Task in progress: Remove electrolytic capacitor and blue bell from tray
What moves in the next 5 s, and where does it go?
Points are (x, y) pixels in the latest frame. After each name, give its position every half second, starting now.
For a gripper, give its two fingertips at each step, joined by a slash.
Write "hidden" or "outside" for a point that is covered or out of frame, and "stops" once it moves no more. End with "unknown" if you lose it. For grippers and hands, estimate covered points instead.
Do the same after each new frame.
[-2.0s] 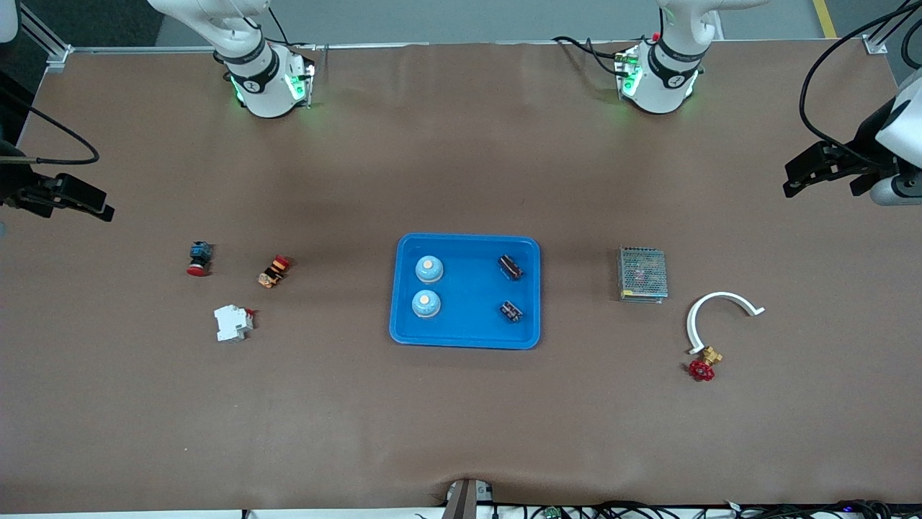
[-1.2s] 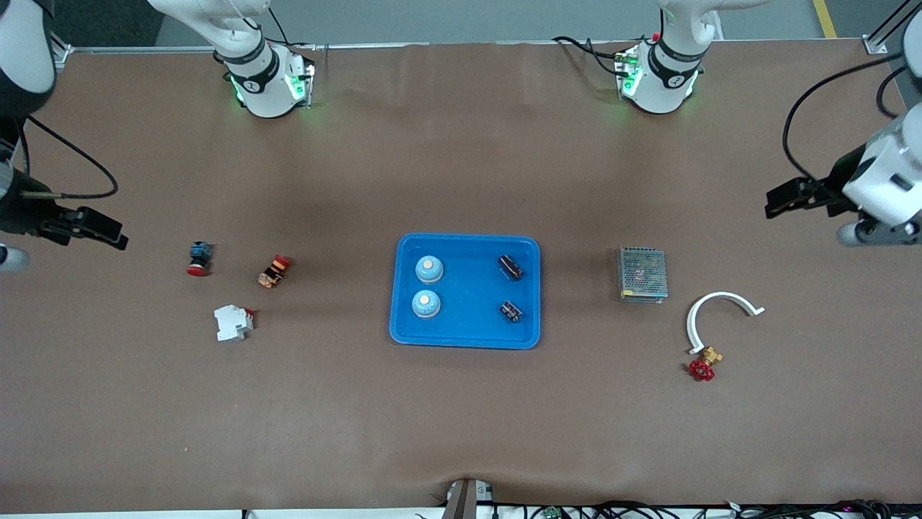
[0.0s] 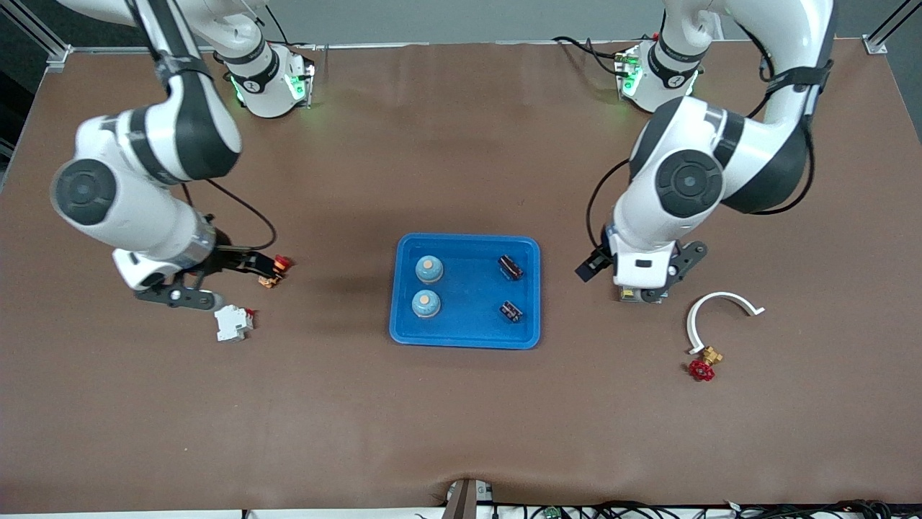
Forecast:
dark brown electrolytic capacitor: (510, 267) hidden hidden hidden hidden hidden hidden hidden hidden hidden (526, 281)
robot's left gripper: (587, 270)/(622, 239) (533, 273)/(561, 241) (503, 273)/(528, 241) (489, 279)/(510, 247) (493, 283)/(512, 252) (497, 281)/(516, 251) (498, 280)/(517, 251) (498, 280)/(517, 251) (502, 274)/(511, 260) (502, 274)/(508, 264) (522, 276)/(529, 265)
robot's right gripper: (223, 267)/(268, 273) (316, 259)/(359, 264) (364, 252)/(403, 260) (400, 254)/(437, 262) (417, 260)/(453, 269) (412, 265)/(447, 274) (412, 266)/(447, 275) (416, 269)/(446, 277) (421, 271)/(444, 277) (417, 271)/(441, 278) (367, 289)/(394, 291)

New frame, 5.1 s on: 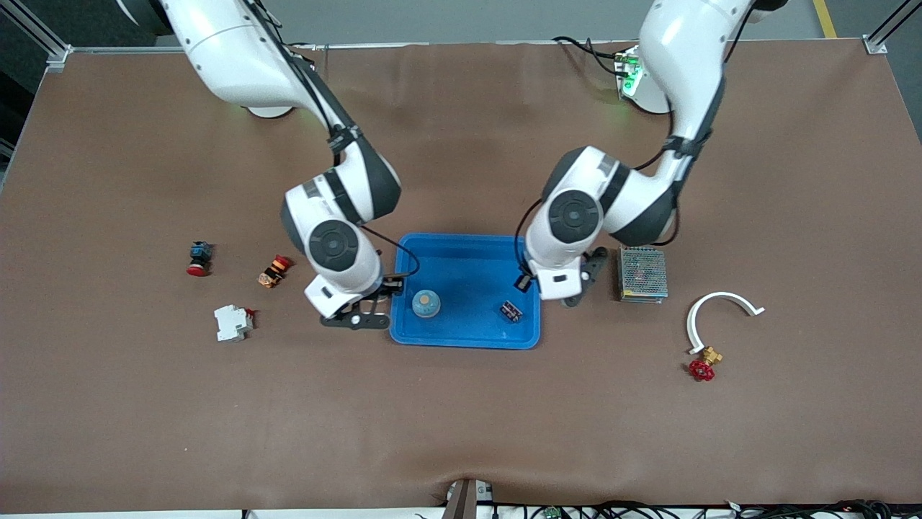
light blue bell: hidden (292, 311) (228, 329) (181, 330) (172, 328) (169, 327) (168, 325) (167, 323) hidden (167, 323) (167, 323)
dark brown electrolytic capacitor: (526, 281) (637, 275) (763, 283) (799, 314) (771, 334) (752, 340) (745, 342) (739, 342) stops
robot's left gripper: (530, 276)/(537, 265) (633, 270)/(644, 261) (761, 279)/(774, 272) (788, 314)/(801, 309) (762, 332)/(775, 328) (743, 339)/(755, 336) (739, 339)/(751, 336) (732, 339)/(744, 335) (731, 340)/(743, 336) (726, 345)/(758, 336) (734, 352)/(771, 341)
robot's right gripper: (359, 292)/(387, 293) (278, 314)/(306, 308) (214, 332)/(240, 321) (170, 337)/(194, 324) (160, 336)/(183, 323) (156, 334)/(180, 321) (150, 338)/(185, 320) (160, 340)/(197, 324) (222, 332)/(260, 328) (280, 310)/(317, 320) (317, 305)/(354, 315)

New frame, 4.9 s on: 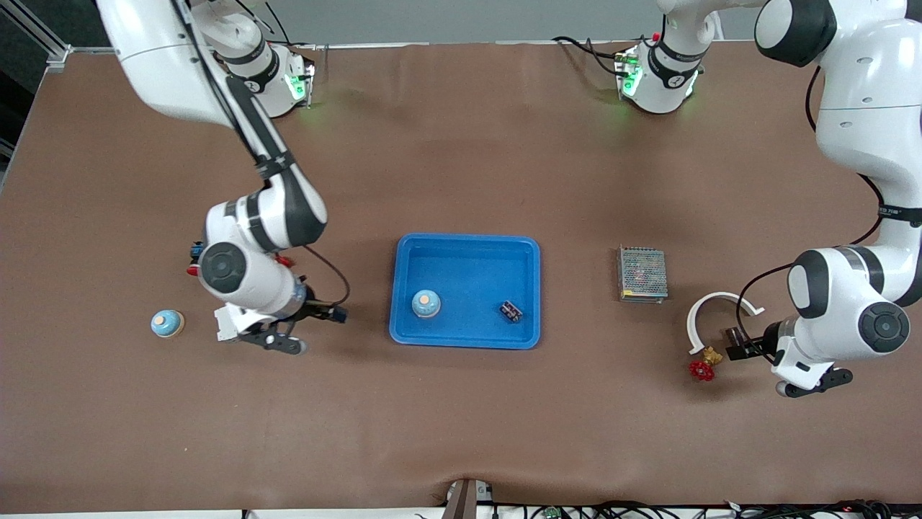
light blue bell: (426, 303) (426, 303) (426, 303) (426, 303) (426, 303) (426, 303) (426, 303) (426, 303) (402, 310) (368, 321) (334, 332)
robot's left gripper: (732, 352)/(769, 341) (746, 346)/(784, 332) (723, 327)/(760, 304) (659, 328)/(691, 297) (598, 328)/(627, 294) (544, 323)/(571, 290) (514, 317)/(540, 285) (509, 323)/(534, 292) (508, 326)/(532, 296) (498, 323)/(521, 294) (497, 325)/(520, 296)
robot's right gripper: (304, 308)/(342, 317) (368, 290)/(405, 302) (387, 304)/(421, 318) (410, 292)/(443, 307) (410, 290)/(443, 305) (408, 293)/(441, 307) (411, 296)/(442, 310) (418, 299)/(441, 310) (411, 298)/(435, 310) (365, 316)/(392, 321) (322, 331)/(350, 330)

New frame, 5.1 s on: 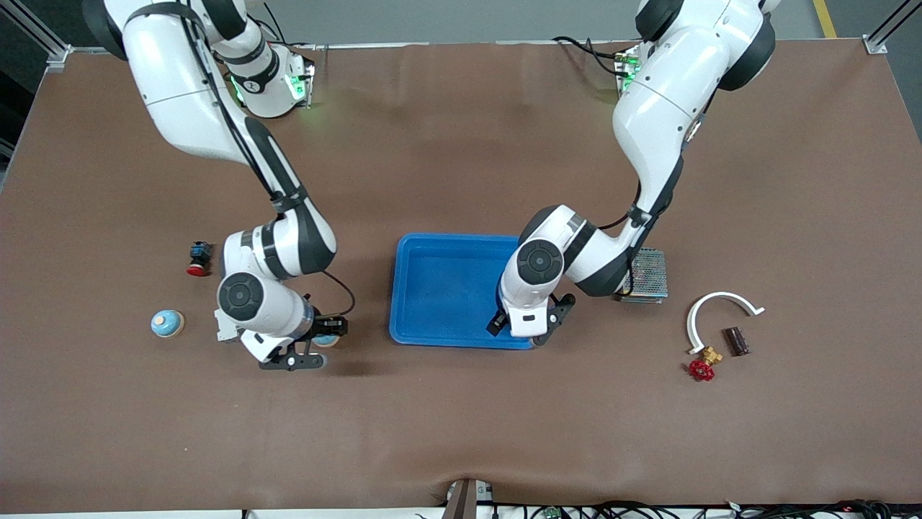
light blue bell: (326, 334) (298, 336) (298, 332) (298, 325) stops
small black electrolytic capacitor: hidden hidden hidden hidden hidden hidden (547, 330) (630, 322) (676, 293) (706, 270) (718, 264)
robot's left gripper: (497, 325)/(520, 296) (498, 326)/(520, 297) (498, 325)/(520, 297) (499, 325)/(519, 299) (504, 318)/(512, 308) (505, 324)/(513, 313) (546, 327)/(555, 315) (632, 318)/(644, 307) (694, 295)/(708, 287) (697, 273)/(711, 267) (717, 269)/(731, 265)
robot's right gripper: (312, 333)/(338, 332) (286, 337)/(312, 333) (286, 332)/(312, 328) (286, 325)/(312, 321) (282, 323)/(317, 319) (277, 323)/(314, 318) (248, 335)/(288, 330) (190, 344)/(233, 341) (131, 323)/(176, 321) (87, 262)/(137, 263) (73, 218)/(128, 218)

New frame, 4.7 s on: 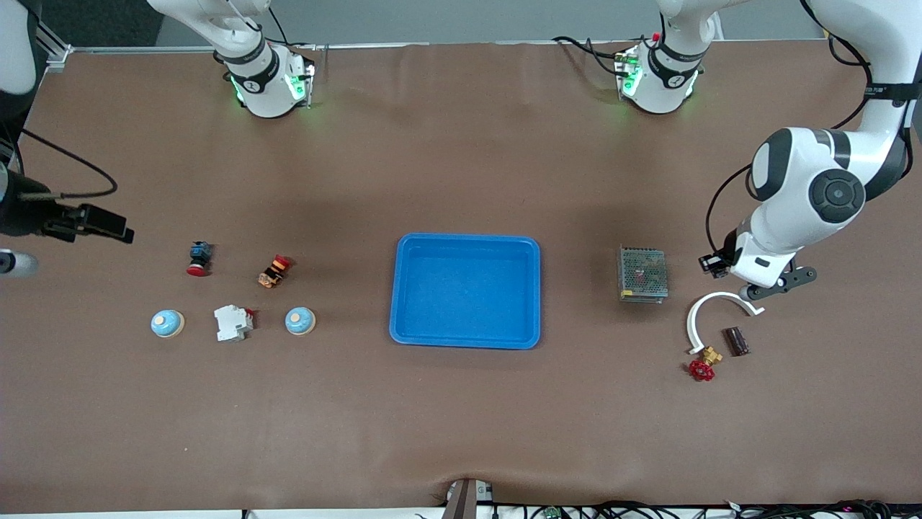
robot's left gripper: (706, 270)/(719, 265) (717, 268)/(730, 264) (701, 271)/(713, 267) (703, 269)/(715, 265) (700, 268)/(712, 264) (700, 269)/(711, 264) (699, 273)/(724, 264) (728, 271)/(764, 260) (814, 248)/(855, 241) (869, 236)/(915, 230) (873, 235)/outside
robot's right gripper: (78, 238)/(131, 239) (71, 211)/(126, 211) (69, 202)/(126, 204) (65, 208)/(123, 210) (63, 213)/(121, 215) (68, 214)/(128, 215) (61, 218)/(122, 219) stops

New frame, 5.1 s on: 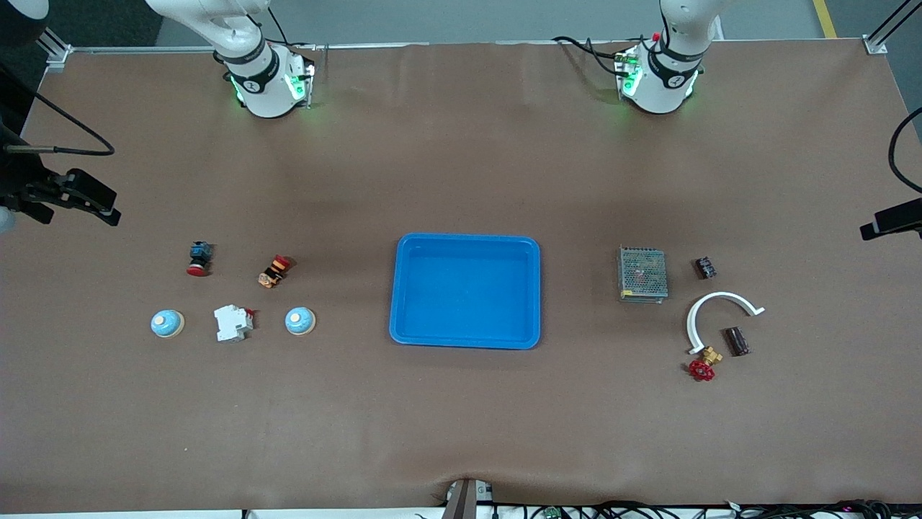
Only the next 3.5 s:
robot's left gripper: (864, 235)/(918, 233) (844, 211)/(907, 208) (807, 180)/(870, 179) (791, 177)/(852, 173) (783, 180)/(843, 176) (777, 184)/(835, 181) stops

